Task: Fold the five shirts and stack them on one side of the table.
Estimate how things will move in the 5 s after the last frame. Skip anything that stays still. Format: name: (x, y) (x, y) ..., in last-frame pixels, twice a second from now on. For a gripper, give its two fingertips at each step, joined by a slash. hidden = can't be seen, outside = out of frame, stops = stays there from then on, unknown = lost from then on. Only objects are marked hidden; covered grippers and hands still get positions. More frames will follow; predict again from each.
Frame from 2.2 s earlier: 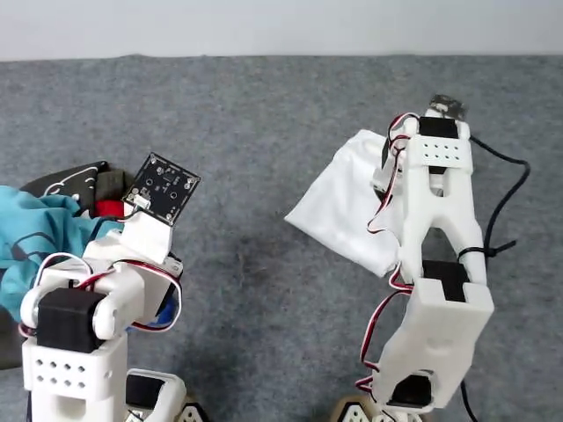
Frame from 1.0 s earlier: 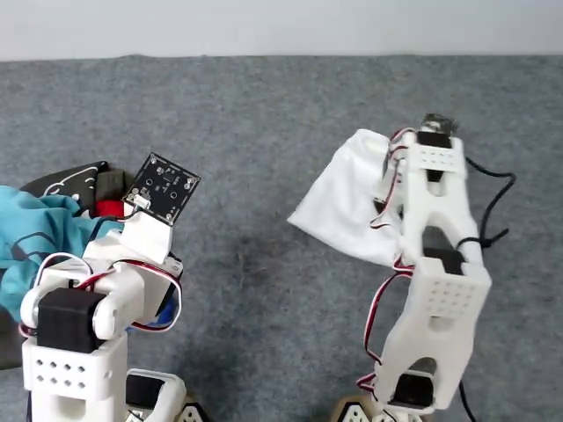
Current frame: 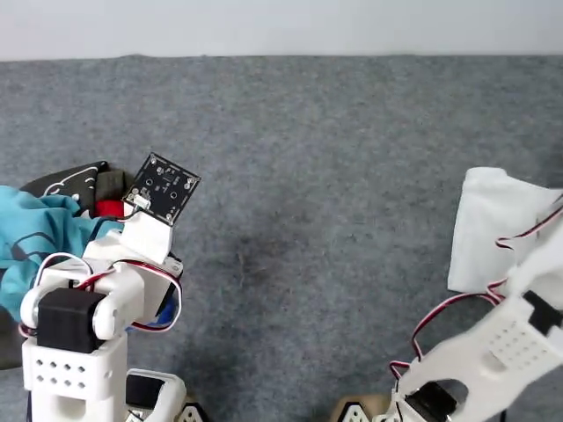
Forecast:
teal shirt: (53, 251) (53, 251) (53, 251) (53, 251) (54, 251) (69, 210) (192, 190) (242, 240) (243, 252) stops
left gripper: (145, 266)/(157, 271) (143, 267)/(158, 273) (84, 246)/(116, 253) (25, 259)/(63, 260) (48, 251)/(56, 251) (26, 175)/(36, 177) (140, 138)/(152, 144) (189, 207)/(201, 213) (171, 221)/(195, 231) (201, 268)/(227, 287) (201, 272)/(224, 291)
right gripper: (537, 251)/(548, 256) (530, 244)/(541, 249) (515, 230)/(526, 233) (450, 271)/(461, 271) (444, 278)/(455, 278) (443, 280)/(454, 280) (442, 281)/(453, 281) (442, 281)/(453, 281) (412, 279)/(423, 276) (405, 278)/(415, 275) (400, 294)/(410, 291)

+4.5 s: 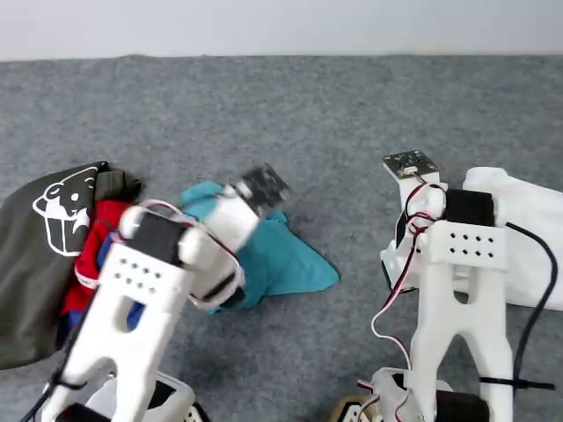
teal shirt: (243, 251) (243, 250) (244, 246) (230, 257) (226, 263) (226, 264) (226, 264) (226, 264) (226, 264) (226, 262) (227, 259)
left gripper: (201, 268)/(227, 287) (201, 272)/(224, 291) (211, 278)/(218, 284) (204, 211)/(235, 235) (208, 178)/(249, 215) (224, 232)/(254, 265) (249, 267)/(273, 297) (256, 278)/(276, 304) (257, 284)/(275, 307) (264, 286)/(275, 300) (269, 274)/(275, 281)
right gripper: (405, 278)/(415, 275) (400, 294)/(410, 291) stops

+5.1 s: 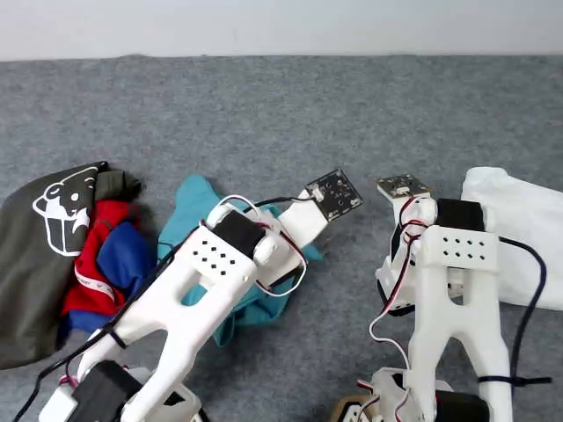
teal shirt: (228, 258) (228, 262) (228, 262) (228, 262) (228, 263) (229, 264) (229, 264) (229, 263) (227, 261) (221, 262) (202, 271)
left gripper: (268, 268)/(274, 275) (260, 275)/(280, 299) (272, 288)/(278, 295) (268, 281)/(274, 288) (261, 274)/(274, 289) (259, 271)/(276, 292) (264, 279)/(276, 295) (270, 267)/(277, 276) (206, 255)/(212, 261) (132, 254)/(139, 259) (98, 287)/(105, 290)
right gripper: (398, 298)/(409, 295) (398, 298)/(409, 295) (398, 298)/(409, 295) (398, 298)/(409, 295) (398, 298)/(409, 295) (398, 298)/(409, 295) (398, 298)/(409, 295) (398, 298)/(409, 295) (396, 292)/(407, 289) (383, 279)/(395, 274) (329, 242)/(346, 234)

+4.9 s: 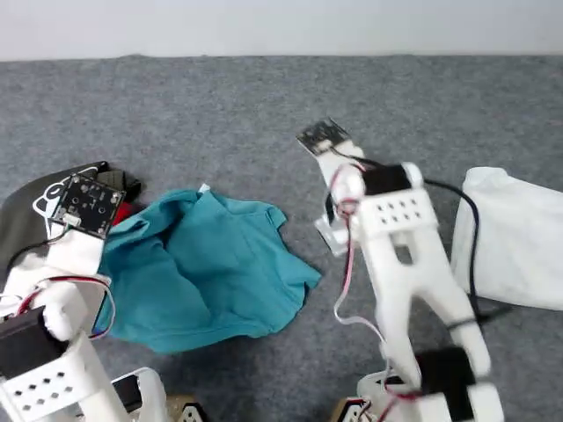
teal shirt: (202, 271) (202, 274) (202, 274) (202, 276) (215, 281) (230, 287) (245, 293) (250, 295) (251, 295) (251, 292) (253, 287)
left gripper: (97, 286)/(104, 288) (101, 294)/(108, 296) (102, 295)/(109, 298) (102, 295)/(109, 298) (106, 291)/(113, 294) (111, 286)/(118, 289) (116, 281)/(123, 283) (117, 280)/(124, 282) (117, 280)/(124, 282) (117, 277)/(124, 280) (116, 273)/(123, 276)
right gripper: (341, 246)/(357, 239) (281, 226)/(301, 214) (237, 220)/(258, 205) (236, 228)/(246, 221) (268, 247)/(276, 241) (305, 269)/(316, 262) (343, 290)/(356, 283) (327, 259)/(347, 248) (290, 239)/(311, 226) (278, 227)/(296, 216) (287, 209)/(298, 202)

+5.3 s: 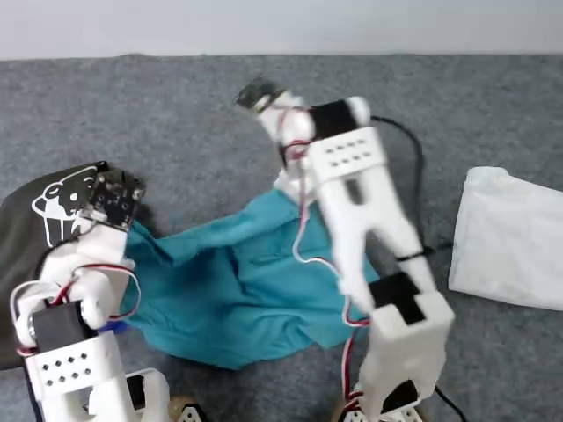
teal shirt: (253, 285) (268, 207) (325, 229) (322, 234) (325, 236) (329, 236) (332, 236) (333, 236) (333, 235) (333, 230) (317, 215)
left gripper: (115, 271)/(122, 273) (26, 134)/(95, 167) (77, 136)/(123, 189) (120, 212)/(158, 246) (168, 259)/(198, 291) (226, 284)/(245, 322) (281, 298)/(289, 337) (298, 305)/(302, 341) (312, 308)/(314, 339) (315, 303)/(318, 311) (258, 208)/(264, 216)
right gripper: (293, 198)/(300, 193) (364, 123)/(371, 119) (374, 141)/(381, 136) (390, 170)/(397, 166) (404, 189)/(411, 186) (420, 200)/(428, 198) (438, 209)/(446, 208) (444, 209)/(452, 208) (449, 209)/(457, 208) (449, 209)/(457, 208) (435, 220)/(443, 219)

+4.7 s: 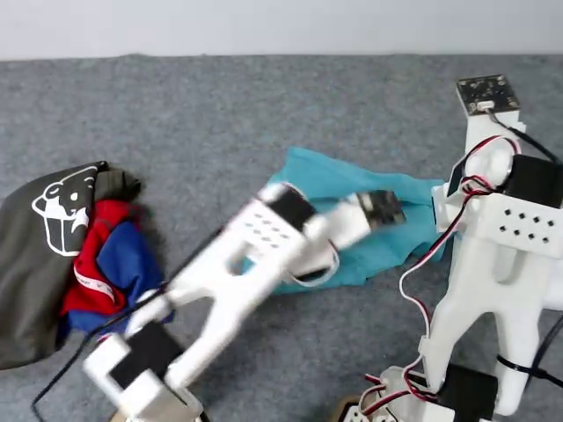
teal shirt: (336, 220) (305, 212) (274, 209) (245, 215) (216, 222) (203, 222) stops
left gripper: (304, 259)/(308, 267) (228, 174)/(235, 182) (169, 133)/(177, 140) (133, 158)/(141, 164) (97, 183)/(105, 187) (83, 193)/(91, 196) (83, 193)/(91, 196) (84, 196)/(92, 198) stops
right gripper: (449, 209)/(457, 208) (426, 228)/(434, 227) (390, 245)/(399, 243) (337, 260)/(347, 255) (283, 275)/(294, 268) (270, 247)/(284, 238) (259, 227)/(277, 215) (235, 251)/(253, 236) (247, 251)/(263, 239) (264, 244)/(280, 232) (253, 248)/(272, 235)

